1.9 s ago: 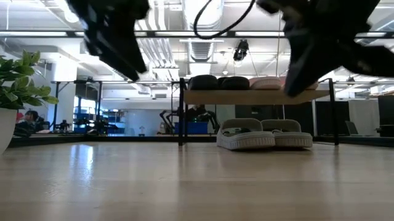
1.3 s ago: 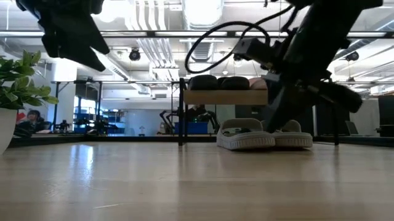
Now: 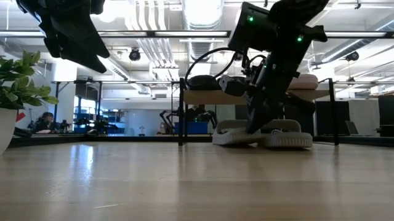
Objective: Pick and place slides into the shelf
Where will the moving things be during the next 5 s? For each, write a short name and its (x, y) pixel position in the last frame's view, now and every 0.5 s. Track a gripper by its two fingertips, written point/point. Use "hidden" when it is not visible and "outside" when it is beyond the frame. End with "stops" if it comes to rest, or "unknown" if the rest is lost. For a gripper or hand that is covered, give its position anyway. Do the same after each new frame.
light grey slide sandal: (284, 134) (284, 134) (284, 134) (282, 134) (279, 134) (278, 134) (278, 134) (278, 134) (278, 134) (276, 134) (274, 134)
robot's left gripper: (103, 67)/(106, 53) (103, 67)/(106, 53) (103, 67)/(106, 53) (103, 67)/(106, 53) (103, 67)/(106, 53) (103, 67)/(106, 53) (103, 67)/(106, 53) (103, 68)/(106, 54) (99, 74)/(102, 61) stops
robot's right gripper: (248, 133)/(249, 133) (252, 137)/(252, 137) (314, 141)/(314, 141) (298, 139)/(298, 139) (291, 132)/(291, 132) (295, 134)/(295, 134) (258, 142)/(258, 142) (244, 147)/(245, 147) (234, 138)/(234, 139) (298, 148)/(299, 148) (289, 144)/(290, 144)

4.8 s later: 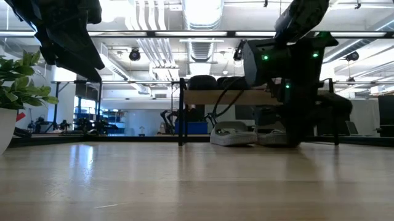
robot's left gripper: (98, 76)/(101, 64) (99, 75)/(102, 62) (101, 74)/(104, 61) (104, 72)/(107, 57) (104, 72)/(107, 57) (102, 75)/(105, 62) (101, 76)/(104, 62) (101, 77)/(104, 63) (101, 77)/(104, 64) (100, 79)/(103, 66) (97, 84)/(100, 72)
robot's right gripper: (294, 146)/(294, 146) (289, 144)/(290, 144) (233, 120)/(233, 120) (243, 126)/(244, 126) (241, 124)/(241, 124) (242, 138)/(243, 138) (236, 137)/(237, 137) (230, 110)/(230, 110) (234, 135)/(234, 135) (245, 146)/(245, 146) (247, 129)/(247, 129)

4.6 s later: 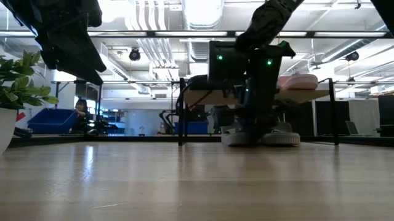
robot's left gripper: (100, 79)/(103, 66) (96, 86)/(98, 74) (98, 85)/(99, 74) (97, 86)/(98, 74) (100, 83)/(100, 71) (121, 71)/(119, 54) (121, 72)/(119, 55) (120, 74)/(117, 57) stops
robot's right gripper: (249, 145)/(250, 145) (260, 125)/(261, 125) (303, 141)/(303, 141) (297, 138)/(297, 138) (321, 98)/(321, 98) outside (301, 92)/(302, 93) (298, 106)/(299, 106) (299, 126)/(299, 126) (293, 132)/(293, 132) (290, 131)/(290, 131)

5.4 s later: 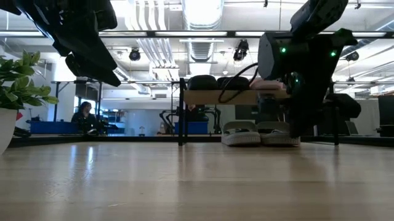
robot's left gripper: (118, 79)/(115, 63) (116, 80)/(113, 65) (116, 80)/(113, 65) (118, 78)/(112, 65) (129, 56)/(120, 42) (126, 42)/(116, 21) (130, 36)/(125, 15) (149, 9)/outside outside outside (163, 8)/outside
robot's right gripper: (293, 137)/(293, 137) (291, 137)/(292, 137) (282, 131)/(283, 131) (227, 33)/(228, 33) outside outside outside outside outside outside outside

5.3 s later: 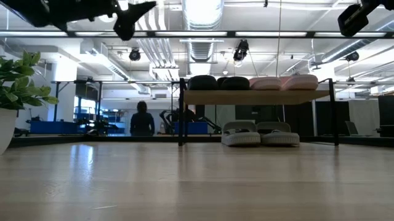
robot's left gripper: outside (125, 12)/outside (106, 7)/outside (99, 24)/(87, 4) (104, 55)/(95, 38) (105, 62)/(100, 47) (105, 63)/(100, 46) (104, 63)/(100, 46) (105, 64)/(100, 48) stops
robot's right gripper: outside outside outside outside outside (332, 8)/(331, 8) (308, 29)/(308, 30) (298, 37)/(298, 38) (301, 37)/(301, 37) (301, 34)/(301, 34) (310, 33)/(310, 34)

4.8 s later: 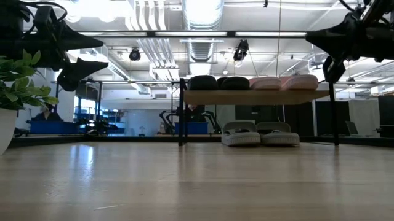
robot's left gripper: (104, 67)/(100, 50) (104, 65)/(98, 48) (103, 72)/(98, 56) stops
robot's right gripper: (305, 37)/(305, 37) (311, 34)/(311, 35) (306, 61)/(306, 62) (306, 58)/(306, 59) (312, 54)/(312, 54) stops

